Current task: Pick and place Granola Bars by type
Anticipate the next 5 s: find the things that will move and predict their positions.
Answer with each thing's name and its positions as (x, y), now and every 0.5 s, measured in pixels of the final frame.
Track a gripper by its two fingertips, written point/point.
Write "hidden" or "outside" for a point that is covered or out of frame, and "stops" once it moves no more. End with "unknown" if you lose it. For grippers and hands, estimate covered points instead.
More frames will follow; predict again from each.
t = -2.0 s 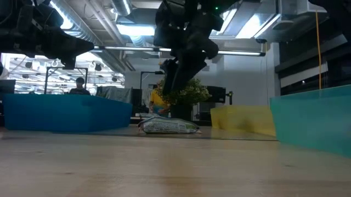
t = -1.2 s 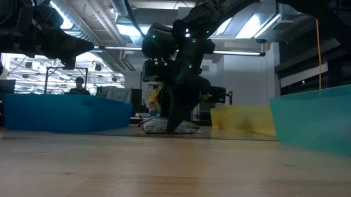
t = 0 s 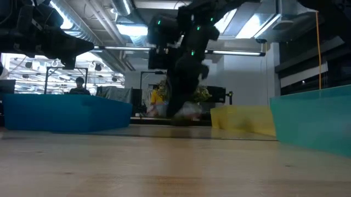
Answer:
wrapped granola bar: (174, 110) (178, 90) (196, 80) (217, 77) (232, 74) (248, 71) (256, 78) (260, 92) (262, 105) (263, 115) (263, 124)
robot's right gripper: (168, 119)/(168, 119) (169, 87)/(168, 87) (191, 93)/(191, 93) (206, 71)/(206, 72) (221, 70)/(222, 71) (239, 73)/(240, 74) (255, 72)/(255, 73) (259, 91)/(259, 91) (255, 110)/(255, 110) (257, 119)/(257, 119) (256, 118)/(256, 118)

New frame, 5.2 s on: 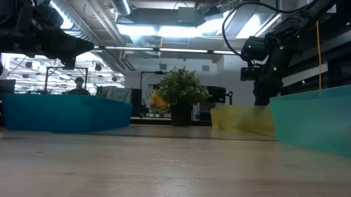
robot's right gripper: (253, 116)/(253, 116) (238, 65)/(237, 68) outside outside (291, 21)/(291, 21) (276, 50)/(276, 50) stops

